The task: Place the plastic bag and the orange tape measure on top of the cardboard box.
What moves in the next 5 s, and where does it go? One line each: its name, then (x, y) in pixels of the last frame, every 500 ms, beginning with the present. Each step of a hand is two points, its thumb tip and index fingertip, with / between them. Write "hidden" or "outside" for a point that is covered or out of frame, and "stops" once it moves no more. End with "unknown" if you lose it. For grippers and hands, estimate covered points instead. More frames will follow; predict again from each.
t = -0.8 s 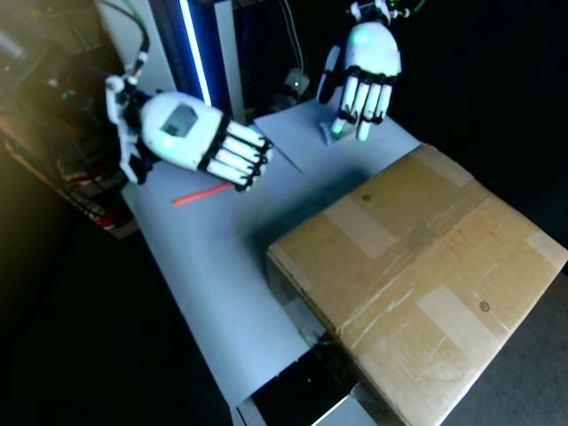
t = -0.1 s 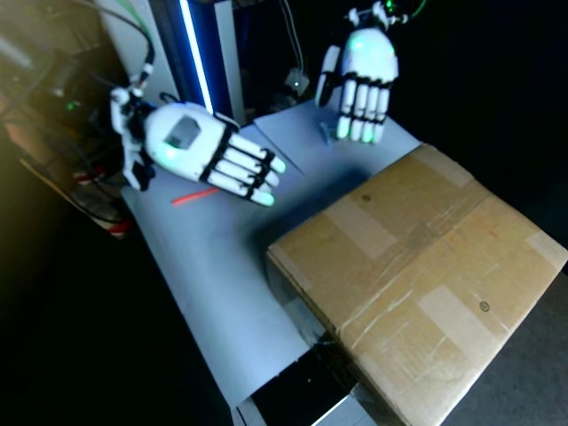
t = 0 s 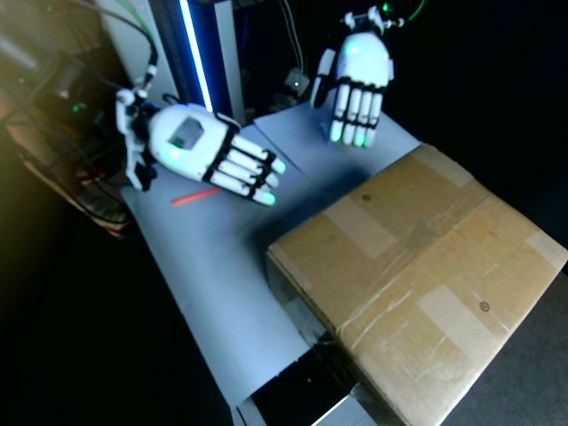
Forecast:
orange tape measure: (242, 172) (242, 172) (243, 175) (247, 186) (246, 184) (240, 176) (237, 166) (236, 155) (244, 137) (272, 125) (344, 168)
small plastic bag: (342, 130) (342, 130) (342, 129) (345, 124) (348, 125) (350, 128) (361, 110) (374, 91) (399, 65) (436, 56) (485, 88)
left robot hand: (246, 140)/(283, 169) (249, 153)/(286, 181) (253, 165)/(286, 190) (258, 173)/(280, 189) (258, 171)/(277, 188) (252, 163)/(269, 181) (251, 153)/(272, 171) (253, 141)/(277, 158) (265, 117)/(291, 135) (298, 101)/(330, 122) (375, 141)/(411, 173)
right robot hand: (315, 106)/(335, 139) (318, 111)/(338, 146) (323, 116)/(340, 150) (335, 118)/(340, 147) (340, 122)/(348, 147) (344, 126)/(352, 148) (353, 107)/(362, 127) (363, 84)/(373, 105) (381, 50)/(396, 75) (417, 32)/(439, 62) (461, 70)/(482, 106)

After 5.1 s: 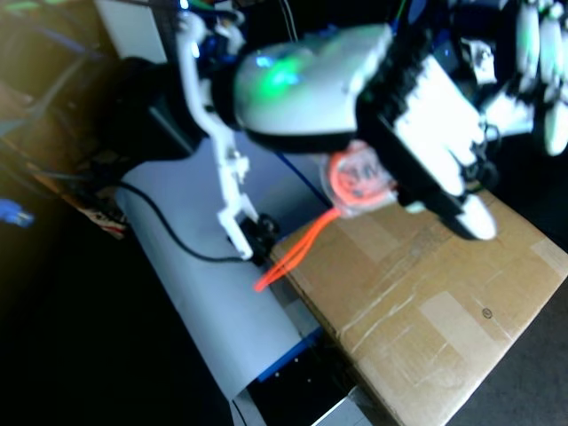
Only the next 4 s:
orange tape measure: (359, 178) (389, 232) (375, 262) (365, 269) (359, 262) stops
small plastic bag: (495, 96) hidden (460, 182) (450, 190) (433, 202) hidden (427, 205) stops
left robot hand: (390, 151)/(428, 185) (421, 204)/(457, 239) (406, 233)/(443, 261) (409, 234)/(448, 259) (424, 218)/(465, 242) (429, 157)/(517, 232) (436, 106)/(558, 176) outside outside
right robot hand: (470, 80)/(491, 116) (470, 155)/(500, 185) (458, 174)/(486, 209) (448, 184)/(484, 233) (440, 186)/(487, 250) (448, 185)/(507, 243) (449, 167)/(518, 217) (443, 124)/(512, 167) (436, 72)/(503, 109)

